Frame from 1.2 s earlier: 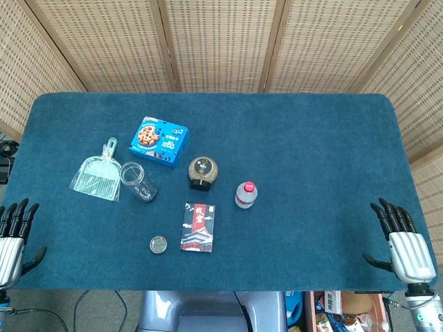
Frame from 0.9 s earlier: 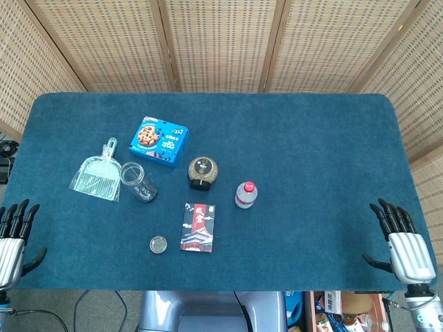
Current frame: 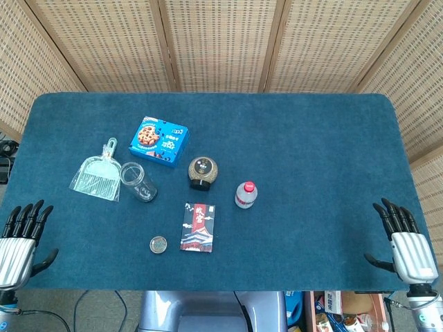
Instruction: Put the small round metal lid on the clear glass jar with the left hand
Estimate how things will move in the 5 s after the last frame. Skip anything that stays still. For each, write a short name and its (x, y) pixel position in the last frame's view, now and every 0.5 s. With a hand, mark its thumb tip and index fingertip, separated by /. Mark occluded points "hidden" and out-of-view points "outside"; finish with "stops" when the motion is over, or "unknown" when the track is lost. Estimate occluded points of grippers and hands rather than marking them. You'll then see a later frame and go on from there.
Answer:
left robot hand: (57, 250)/(53, 206) (82, 259)/(88, 217) (101, 261)/(115, 225) (117, 258)/(132, 231) (128, 251)/(138, 231) (138, 248)/(146, 234) (145, 246)/(150, 235) (151, 248)/(155, 239) (154, 249)/(157, 240) stops
right robot hand: (365, 255)/(374, 204) (365, 255)/(375, 203) (366, 254)/(376, 203) (367, 254)/(377, 203) (368, 253)/(378, 202) (368, 253)/(380, 202) stops

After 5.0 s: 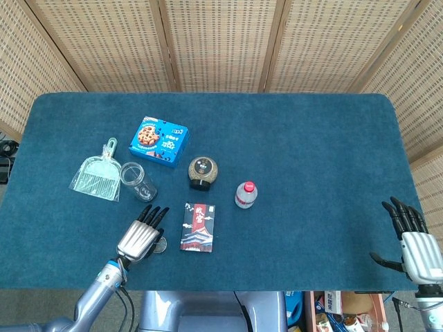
small round metal lid: (159, 245) (157, 243) (156, 240) (149, 224) (140, 203) (129, 183) (124, 172) (127, 171) (130, 172) stops
left robot hand: (155, 247)/(157, 240) (154, 245)/(156, 238) (152, 242)/(154, 235) (146, 225)/(147, 219) (137, 205)/(138, 198) (126, 184)/(126, 177) (121, 172)/(121, 165) (123, 170)/(123, 164) (125, 171)/(127, 164) (125, 172)/(129, 158) (119, 177)/(124, 149)

